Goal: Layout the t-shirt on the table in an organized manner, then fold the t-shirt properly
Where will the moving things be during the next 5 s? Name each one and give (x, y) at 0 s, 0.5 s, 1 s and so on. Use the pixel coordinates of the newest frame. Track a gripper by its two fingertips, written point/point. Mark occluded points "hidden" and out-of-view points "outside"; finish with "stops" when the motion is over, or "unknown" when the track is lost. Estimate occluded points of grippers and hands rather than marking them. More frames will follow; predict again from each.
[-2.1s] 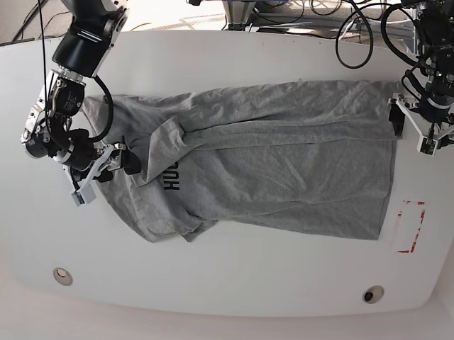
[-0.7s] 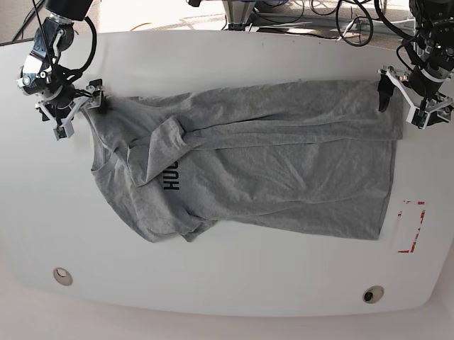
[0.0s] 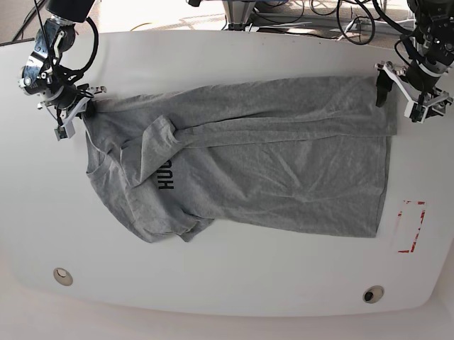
grey t-shirt: (240, 155) (240, 155) (240, 155) (238, 149) (233, 135) (229, 121) (225, 111) stops
robot's left gripper: (412, 123)/(381, 110) (405, 114)/(375, 102) (403, 104)/(376, 96) (388, 108)/(370, 103) (385, 100)/(378, 97) (381, 71)/(375, 68) (380, 62)/(373, 59) (398, 70)/(369, 54) (418, 98)/(387, 82) (437, 166)/(403, 154) (422, 202)/(387, 189)
robot's right gripper: (91, 117)/(88, 117) (91, 117)/(87, 117) (91, 117)/(87, 117) (91, 117)/(87, 117) (90, 112)/(88, 113) (85, 83)/(83, 83) (70, 64)/(68, 65) (77, 63)/(60, 66) (73, 84)/(37, 94) (72, 155)/(36, 163) (105, 195)/(74, 200)

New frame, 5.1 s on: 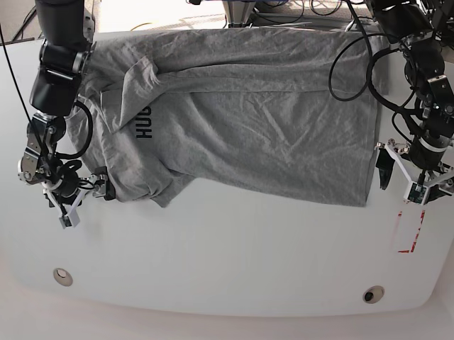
robot's left gripper: (418, 204)/(384, 191) (408, 202)/(375, 190) (403, 198)/(371, 188) (402, 202)/(371, 192) (396, 200)/(366, 192) (388, 209)/(360, 206) (367, 205)/(340, 202) (367, 206)/(340, 203) (355, 203)/(354, 203) (354, 203)/(353, 203) (372, 213)/(371, 212)
robot's right gripper: (110, 199)/(80, 203) (111, 196)/(83, 198) (122, 189)/(93, 191) (122, 190)/(114, 190) (119, 189)/(118, 189) (119, 189)/(118, 189) (119, 188)/(118, 188) (118, 188)/(117, 188) (117, 189)/(116, 189) (104, 206)/(103, 206) (97, 206)/(96, 206)

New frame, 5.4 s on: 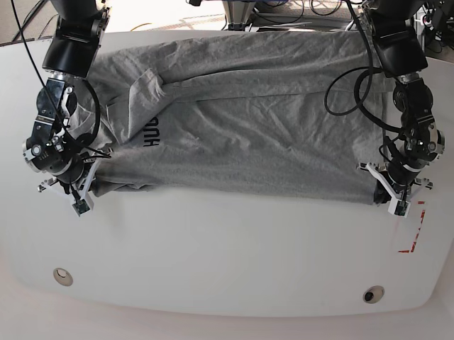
grey t-shirt: (233, 116) (232, 103) (232, 90) (231, 85) stops
robot's left gripper: (380, 204)/(378, 204) (379, 175)/(377, 174) (387, 134)/(386, 133) (388, 116)/(384, 114) (409, 120)/(377, 104) (415, 131)/(382, 114) (416, 133)/(384, 116) (413, 133)/(380, 116) (413, 133)/(380, 116) (408, 134)/(377, 117) (400, 132)/(381, 121)
robot's right gripper: (94, 190)/(93, 191) (74, 166)/(73, 167) (83, 137)/(82, 138) (91, 124)/(83, 127) (80, 119)/(51, 127) (76, 127)/(46, 136) (58, 114)/(29, 122) (85, 137)/(55, 142) (92, 114)/(88, 115) (88, 94)/(83, 95) (81, 122)/(76, 123)

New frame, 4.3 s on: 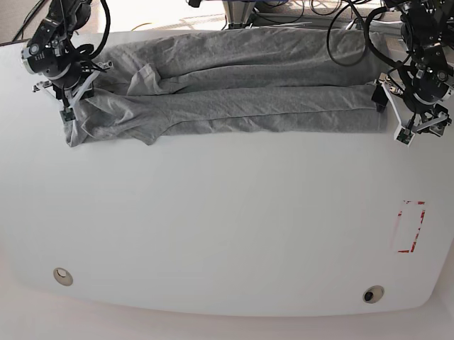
grey t-shirt: (229, 84) (229, 84) (229, 84) (230, 86) (228, 110) (225, 118) stops
robot's left gripper: (413, 133)/(380, 116) (407, 137)/(383, 124) (382, 109)/(376, 107) (363, 91)/(359, 89) (359, 129)/(355, 127) (365, 134)/(361, 132) (389, 159)/(383, 156) (408, 156)/(377, 147) (389, 142)/(361, 135) (370, 142)/(343, 135) (349, 138)/(338, 135)
robot's right gripper: (90, 97)/(85, 99) (81, 106)/(76, 107) (100, 116)/(95, 117) (111, 106)/(106, 107) (105, 123)/(101, 124) (101, 134)/(97, 134) stops

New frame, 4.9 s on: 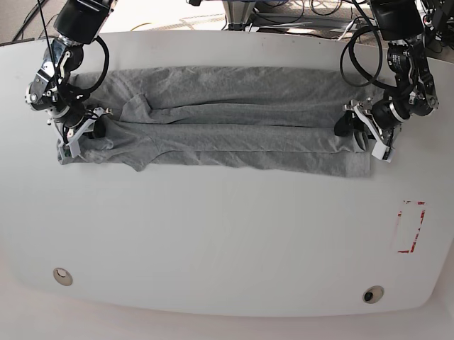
grey t-shirt: (224, 118) (223, 117) (213, 118) (196, 119) (179, 119) (175, 119) (174, 119) (173, 120) (173, 120) (175, 120) (177, 120)
robot's left gripper: (352, 140)/(337, 135) (344, 133)/(343, 133) (324, 136)/(323, 135) (269, 143)/(268, 142) (228, 138)/(227, 137) (225, 142)/(223, 140) (208, 152)/(190, 134) (181, 169)/(167, 145) (242, 166)/(226, 143) (257, 140)/(242, 118) (235, 121)/(222, 97)

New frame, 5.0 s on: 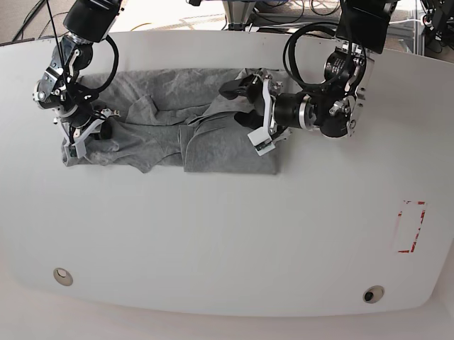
robot's left gripper: (235, 121)/(222, 97) (212, 97)/(203, 70) (182, 96)/(181, 63) (215, 130)/(209, 101) (239, 116)/(232, 90) (241, 110)/(233, 85) (212, 104)/(207, 77) (186, 111)/(184, 81) (239, 138)/(230, 111) (246, 118)/(237, 94) (206, 99)/(203, 72)

